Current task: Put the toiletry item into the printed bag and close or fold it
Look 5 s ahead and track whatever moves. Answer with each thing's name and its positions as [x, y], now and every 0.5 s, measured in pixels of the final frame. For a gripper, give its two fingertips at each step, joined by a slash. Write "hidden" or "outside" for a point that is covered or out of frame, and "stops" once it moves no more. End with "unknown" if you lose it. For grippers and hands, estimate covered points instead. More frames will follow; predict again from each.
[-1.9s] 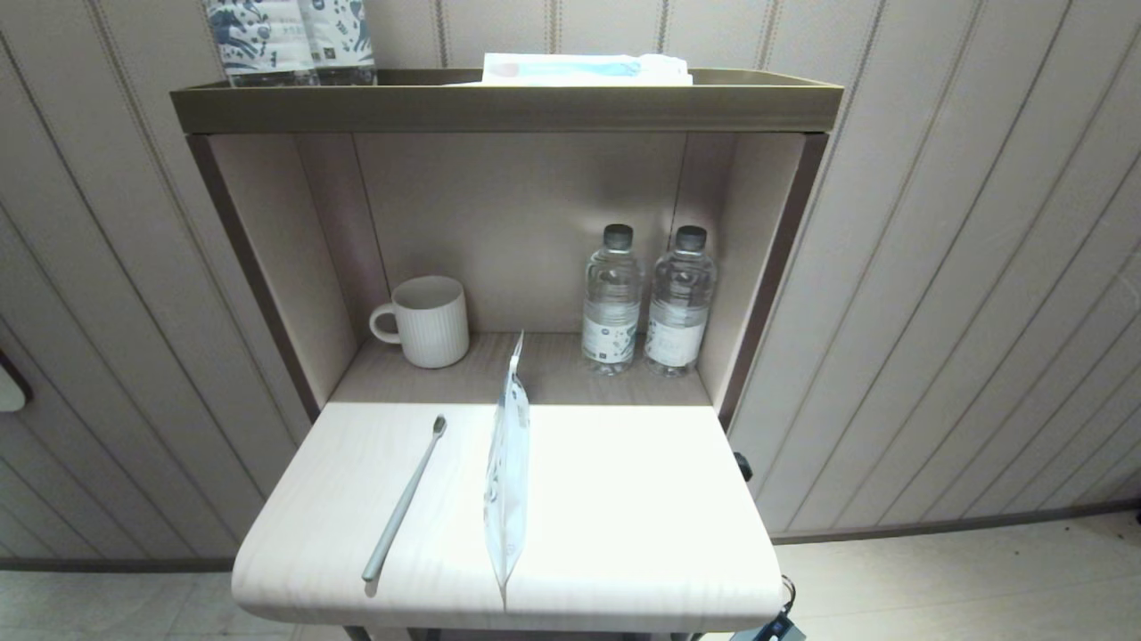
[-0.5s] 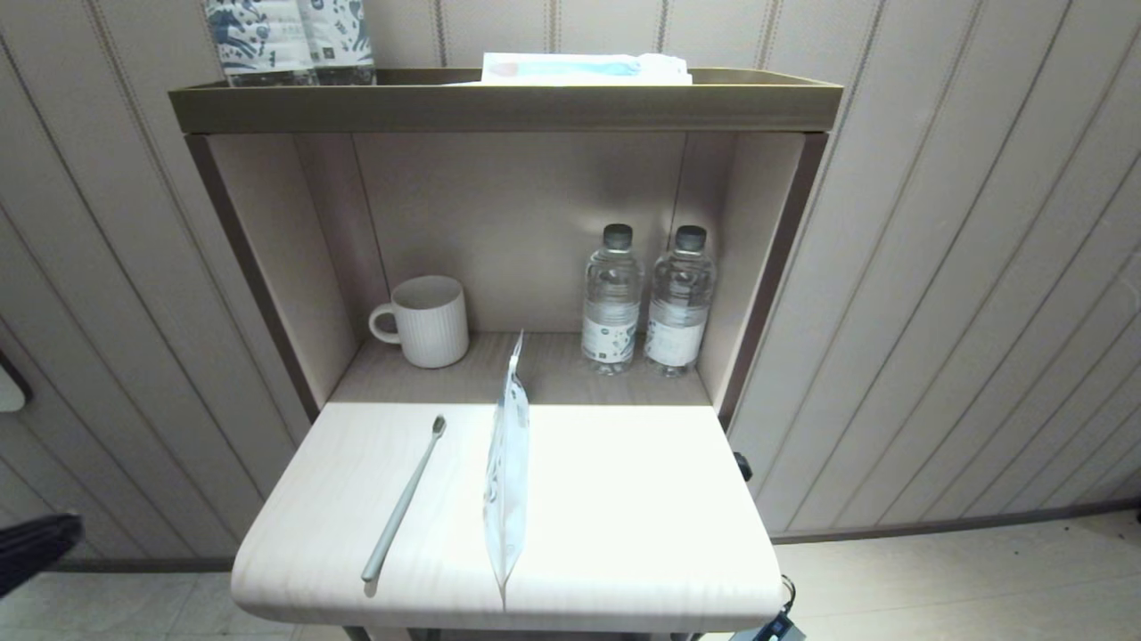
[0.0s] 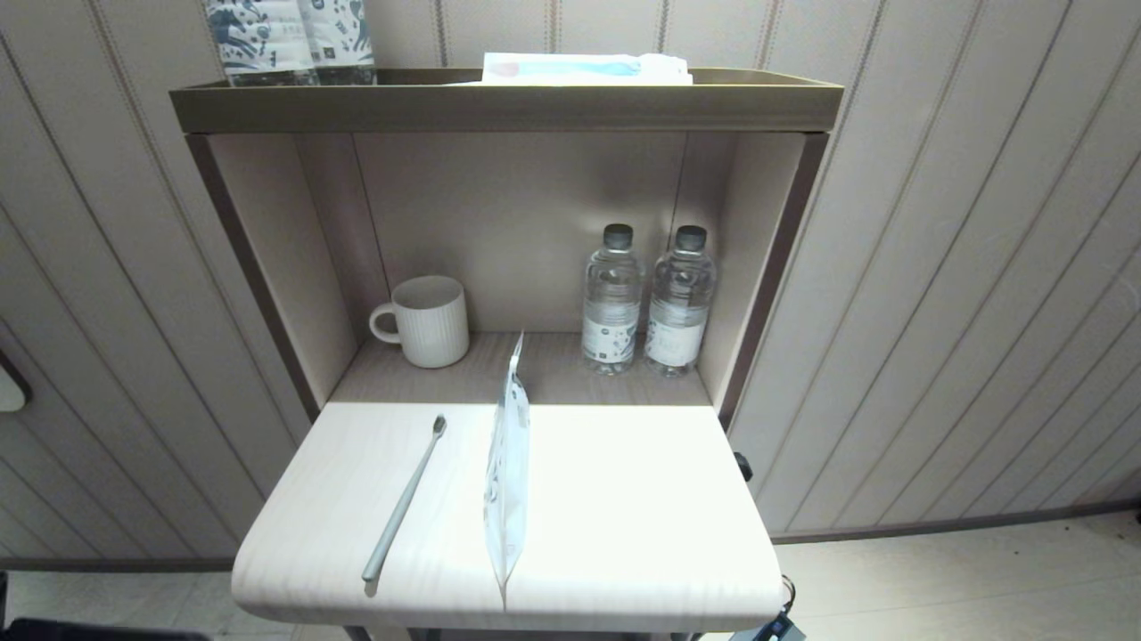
white zip bag with blue leaf print: [508, 474] [508, 474] [508, 474] [508, 474] [508, 474] [508, 474] [508, 474] [517, 469] [526, 429] [533, 482] hidden
robot's left gripper: outside [316, 520]/[392, 604] [380, 451]/[516, 482] [450, 483]/[593, 513] [456, 502]/[592, 534] [457, 495]/[586, 519] [469, 495]/[557, 511] [508, 503]/[511, 504] [514, 463]/[517, 464] [468, 505]/[472, 507] outside

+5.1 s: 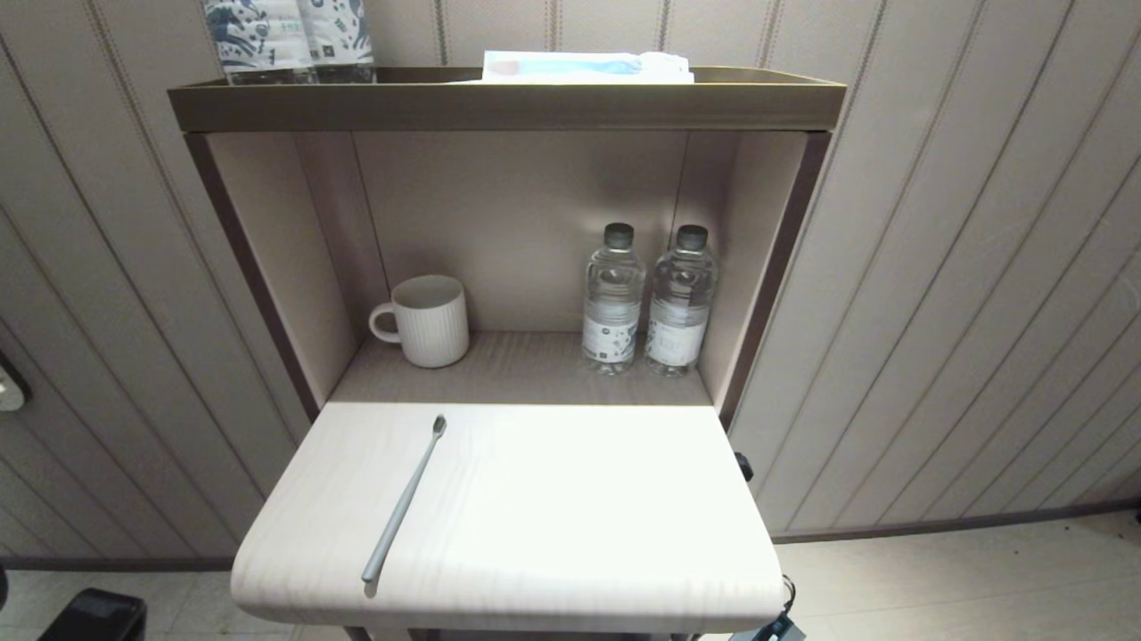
white zip bag with blue leaf print: hidden [731, 436] [688, 445] [642, 453] [601, 459] [587, 445] [583, 443] [581, 440] [579, 436] [575, 439] [566, 459]
robot's left gripper: outside [571, 484]/[572, 489] [491, 410]/[491, 412] [474, 460]/[474, 463] [463, 466]/[462, 469] [460, 453]/[459, 456] [464, 453]/[463, 455] [465, 453]/[465, 456] [465, 453]/[465, 456] [467, 453]/[467, 456] [471, 429]/[468, 477]
robot's right gripper: outside outside outside [1057, 516]/[1054, 512] [794, 400]/[786, 372] [729, 451]/[724, 390] [675, 486]/[671, 402] [667, 479]/[663, 391] [659, 458]/[658, 409] [650, 440]/[650, 437] [649, 454]/[648, 451]

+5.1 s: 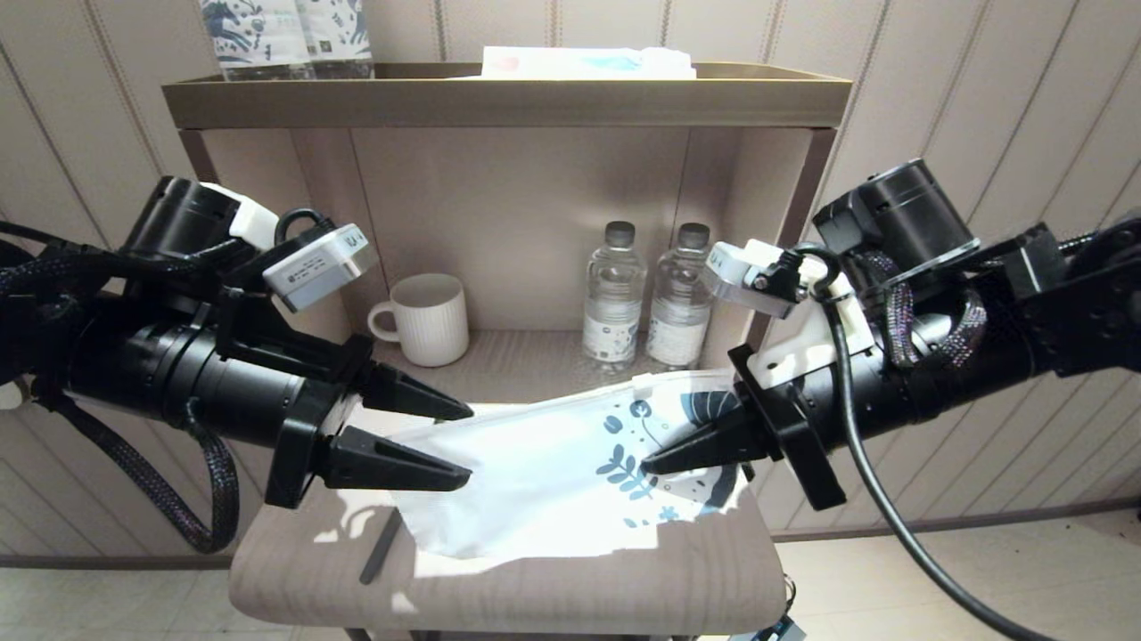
white zip bag with blue leaf print: [563, 465] [516, 489] [472, 508] [452, 496] [448, 480] [448, 476] [448, 472] [447, 474] [446, 486] [474, 488] [524, 474]
robot's left gripper: [471, 416]/[467, 477] [471, 393]/[466, 480] [501, 392]/[502, 481] [508, 360]/[513, 453] [509, 353]/[516, 450] [512, 358]/[519, 459] [518, 366]/[526, 471] [526, 390]/[531, 444] [532, 421]/[533, 426] [537, 427]/[537, 433] [538, 430]/[538, 435]
robot's right gripper: [646, 467]/[646, 464] [618, 499]/[618, 495] [568, 508]/[569, 503] [538, 492]/[539, 488] [528, 476]/[529, 472] [525, 475]/[526, 472] [525, 472]/[526, 468] [523, 474]/[524, 470] [525, 475]/[526, 471] [553, 466]/[554, 462] [600, 459]/[601, 456]

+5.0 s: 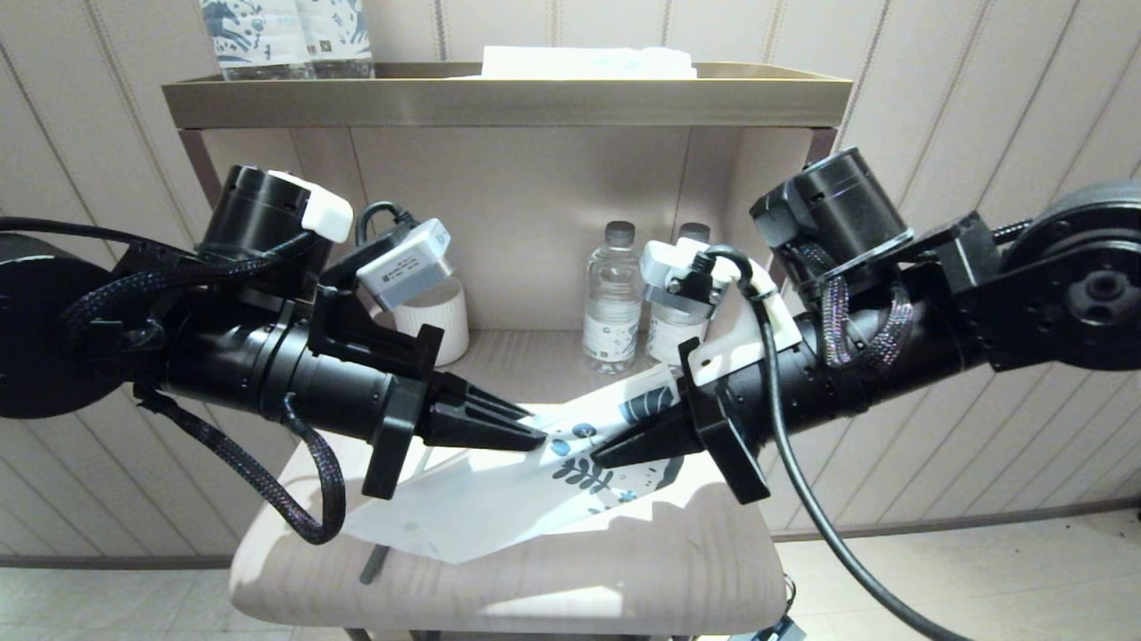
white zip bag with blue leaf print: [524, 474] [594, 448] [648, 438] [680, 434] [680, 434] [679, 431] [679, 423] [674, 420] [669, 417] stops
robot's left gripper: [538, 430]/[538, 435] [537, 433]/[538, 438] [537, 434]/[538, 439] [537, 437]/[538, 442] [539, 439]/[540, 444] [538, 416]/[545, 469] [540, 411]/[550, 493] [542, 410]/[556, 499] [545, 410]/[559, 505] [550, 433]/[558, 482] [554, 455]/[554, 457]
robot's right gripper: [600, 459]/[601, 456] [671, 436]/[672, 433] [726, 428]/[726, 424] [763, 430]/[763, 427] [754, 434]/[754, 431] [754, 433]/[754, 430] [756, 427]/[756, 424] [753, 429]/[753, 426] [747, 422]/[747, 419] stops

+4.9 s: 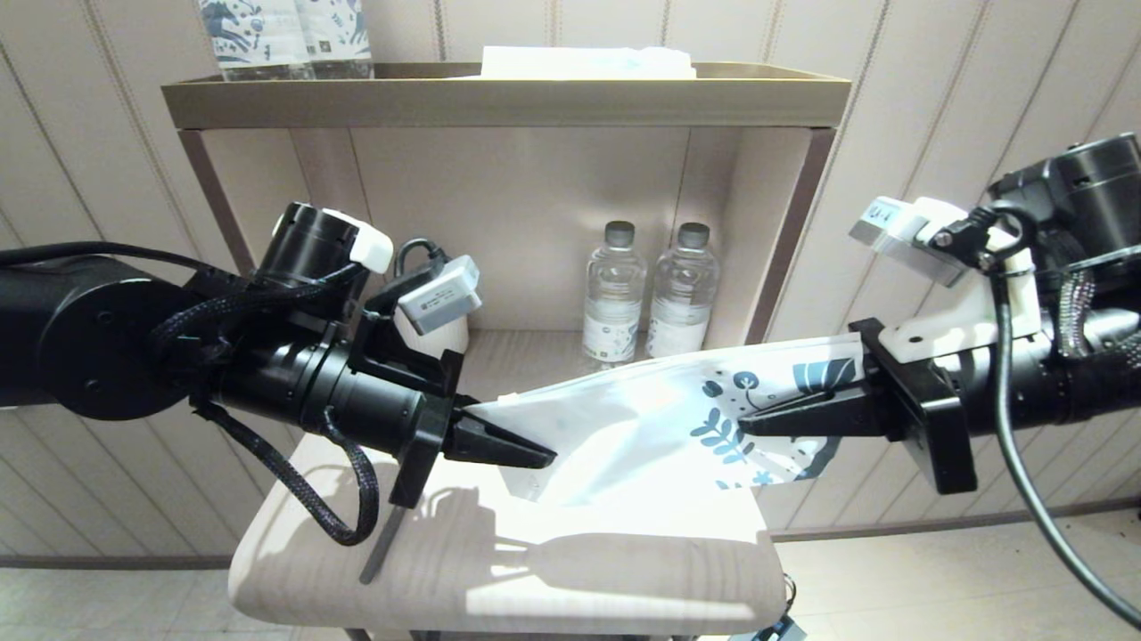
white zip bag with blue leaf print: [670, 422] [649, 426] [617, 431] [619, 431] [625, 430] [657, 421] [690, 412] [715, 413] [733, 417] [740, 420] [741, 423]
robot's left gripper: [554, 455]/[554, 457] [557, 459]/[557, 461] [564, 470]/[564, 472] [566, 469]/[566, 471] [562, 443]/[571, 502] [544, 430]/[560, 517] [505, 433]/[534, 530] [467, 472]/[478, 503] [396, 490]/[397, 491] [349, 468]/[393, 508] [382, 462]/[445, 513]
robot's right gripper: [743, 426]/[743, 423] [710, 439]/[710, 436] [660, 448]/[660, 444] [660, 449]/[660, 446] [665, 450]/[665, 447] [703, 441]/[703, 438] [753, 429]/[753, 425] [785, 425]/[785, 422] [801, 438]/[800, 434] [816, 441]/[815, 437] [814, 441]/[813, 437]

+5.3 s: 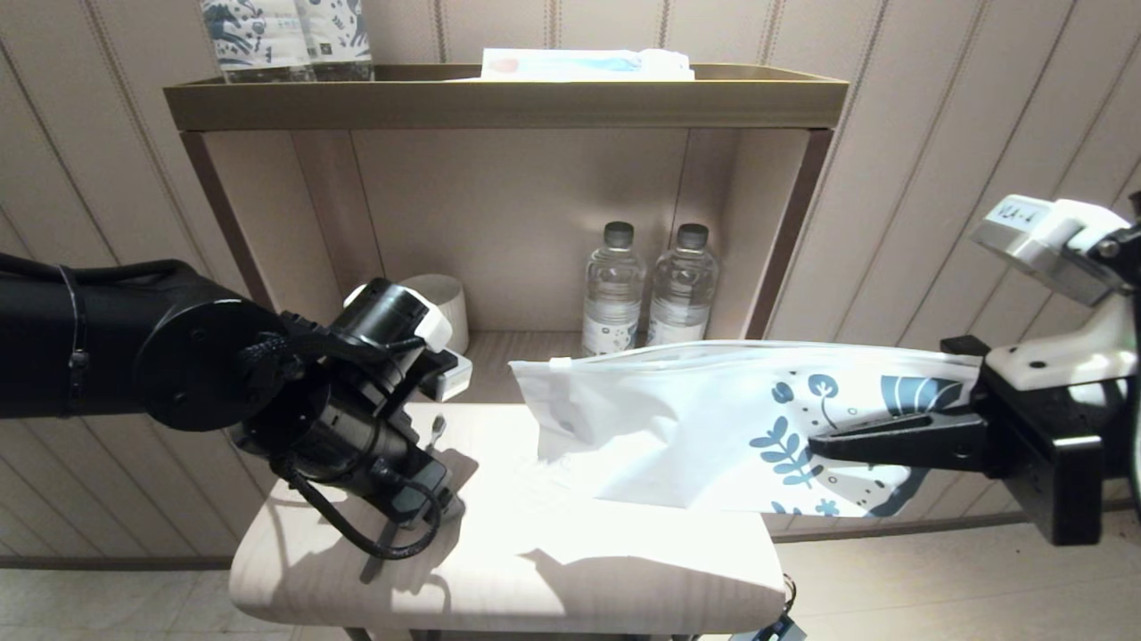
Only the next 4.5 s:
white zip bag with blue leaf print: [742, 426] [740, 433] [743, 441] [743, 446] [747, 447] [753, 444] [754, 435] [737, 463] [705, 480] [695, 484]
gray toothbrush: [405, 500] [405, 500] [405, 500] [405, 500] [405, 500] [403, 493] [429, 431] [451, 316] [530, 235] [654, 244]
robot's left gripper: [390, 466]/[455, 518] [385, 470]/[452, 520] [376, 469]/[446, 512] [374, 468]/[447, 509] [388, 479]/[428, 503] [407, 485]/[411, 487] [435, 419]/[438, 421] [456, 314]/[459, 315] [522, 232]/[525, 233] [665, 280]/[669, 281]
robot's right gripper: [813, 444]/[812, 440] [812, 450]/[812, 446] [814, 461]/[813, 457] [813, 466]/[812, 462] [816, 466]/[815, 462] [823, 464]/[822, 460] [808, 447]/[808, 443] [788, 478]/[788, 473] [758, 497]/[758, 492] [748, 499]/[748, 494]

